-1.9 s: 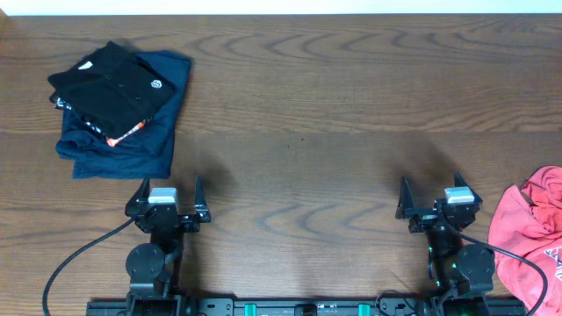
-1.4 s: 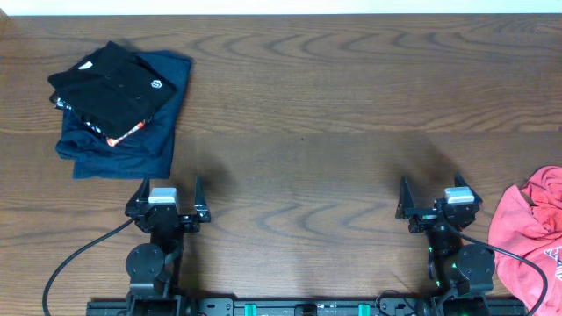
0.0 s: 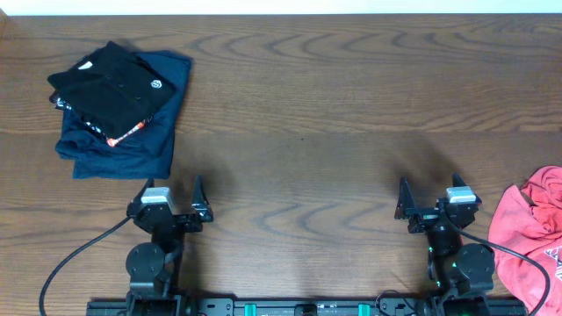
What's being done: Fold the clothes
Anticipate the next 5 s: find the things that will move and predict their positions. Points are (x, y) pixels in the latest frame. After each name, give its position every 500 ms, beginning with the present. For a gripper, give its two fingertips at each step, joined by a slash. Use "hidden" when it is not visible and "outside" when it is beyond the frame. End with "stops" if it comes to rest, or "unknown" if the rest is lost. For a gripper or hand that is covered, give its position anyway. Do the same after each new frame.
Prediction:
red soccer T-shirt: (536, 235) (536, 235) (536, 235) (536, 235) (529, 227) (497, 186) (460, 156) (450, 151) (448, 152) (445, 152) (434, 143)
robot's left gripper: (156, 180)/(200, 177) (164, 179)/(208, 175) (168, 179)/(211, 173) stops
robot's right gripper: (403, 179)/(451, 175) (415, 175)/(465, 176) (419, 178)/(467, 185) (488, 207)/(526, 235) (510, 227)/(510, 227) (436, 117)/(436, 117) (366, 55)/(398, 53) (402, 143)/(440, 151) (392, 179)/(420, 184) (374, 166)/(382, 166) (335, 121)/(345, 121)

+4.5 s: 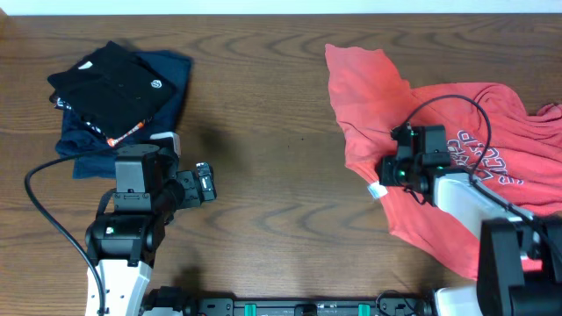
red soccer T-shirt: (445, 152) (434, 143) (423, 142) (418, 145) (418, 145) (418, 145) (403, 137) (384, 136) (376, 137) stops
robot's left gripper: (168, 176)/(211, 170) (168, 176)/(211, 170) (168, 176)/(212, 170) (237, 168)/(277, 173) (316, 195)/(351, 192) (356, 183)/(377, 174) (329, 156)/(329, 156) (220, 132)/(243, 114) (229, 179)/(256, 161) (250, 168)/(272, 160) (245, 168)/(246, 167)
robot's right gripper: (374, 166)/(382, 166) (335, 121)/(345, 121) (328, 100)/(348, 99) (422, 93)/(467, 104) (456, 106)/(502, 123) (455, 109)/(501, 126) (455, 111)/(501, 127) (455, 112)/(501, 128) (447, 129)/(492, 145) (444, 136)/(489, 151) (441, 150)/(485, 166)

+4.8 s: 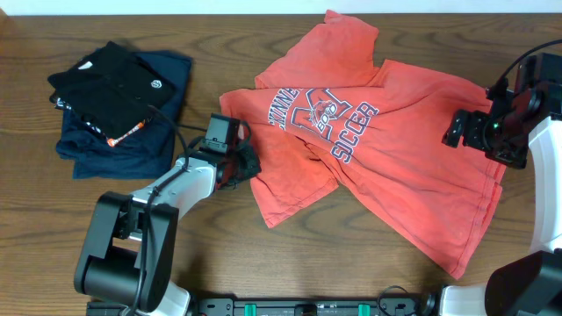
robot's left gripper: (253, 167)/(255, 166) (228, 161)/(229, 161) (222, 182)/(223, 181) (223, 180)/(224, 180) (223, 180)/(224, 180) (223, 180)/(224, 179) (223, 175)/(226, 173) (219, 180)/(232, 174) (228, 205)/(246, 199) (238, 202)/(256, 196) (256, 203)/(257, 203)
robot's right gripper: (444, 139)/(488, 155) (419, 187)/(458, 206) (421, 192)/(440, 205) (443, 160)/(458, 170) (447, 186)/(455, 191) (448, 196)/(453, 199) (469, 151)/(475, 155) (443, 167)/(473, 185) (446, 166)/(485, 190) (441, 180)/(481, 205) (438, 187)/(477, 211)

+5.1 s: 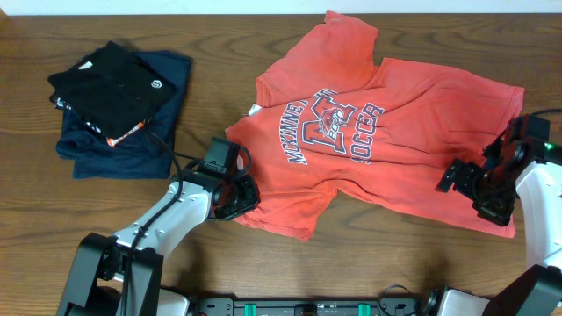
red soccer T-shirt: (371, 133) (371, 133) (371, 133) (374, 130) (381, 126) (389, 118) (366, 119) (352, 134) (338, 87) (336, 37) (350, 57)
robot's left gripper: (256, 203)/(257, 202) (255, 187)/(256, 186) (254, 193)/(255, 192) (254, 193)/(255, 192) (255, 188)/(256, 188) (255, 127)/(256, 127) (177, 62)/(178, 63) (166, 35)/(166, 35) (201, 17)/(201, 17) outside (207, 89)/(208, 89)
robot's right gripper: (437, 188)/(477, 213) (439, 202)/(472, 233) (488, 218)/(503, 245) (501, 219)/(507, 231) (504, 225)/(504, 225) (535, 183)/(535, 183) outside outside (520, 19)/(520, 19) outside (535, 105)/(535, 105)

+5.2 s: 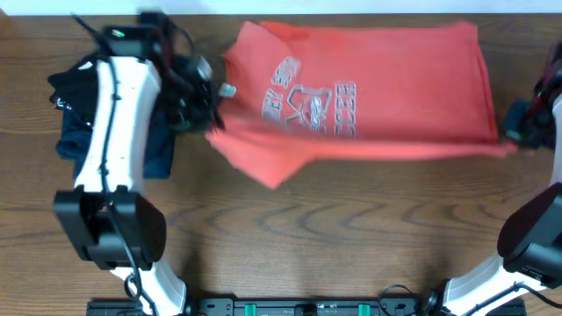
red soccer T-shirt: (354, 95) (361, 136) (361, 136) (361, 130) (360, 124) stops
robot's left gripper: (224, 137)/(225, 136) (224, 212)/(225, 212) (224, 185)/(225, 185) (230, 140)/(231, 139) (234, 138)/(235, 137) (230, 134)/(240, 130) (230, 149)/(248, 141) (240, 156)/(258, 149) (256, 163)/(277, 164) (278, 170)/(299, 180) (286, 181)/(289, 184)
robot's right gripper: (517, 152)/(517, 152) (521, 210)/(521, 210) (515, 200)/(515, 200) (503, 165)/(503, 165) (506, 151)/(507, 152) (502, 148)/(505, 150) (495, 159)/(503, 164) (485, 132)/(494, 139) (470, 158)/(482, 167) (467, 176)/(479, 184) (467, 176)/(480, 184)

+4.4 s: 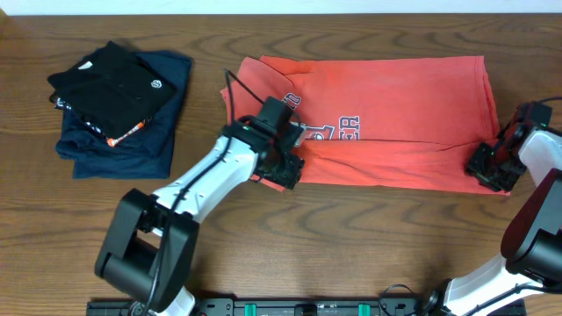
robot's left gripper: (278, 169)/(299, 179) (281, 179)/(293, 185) (286, 175)/(286, 175) (299, 131)/(300, 132) (304, 141)/(305, 141) (310, 147)/(323, 155) (284, 135)/(295, 139) (279, 125)/(294, 131) (244, 119)/(255, 121) (244, 142)/(256, 144) (224, 141)/(239, 143)

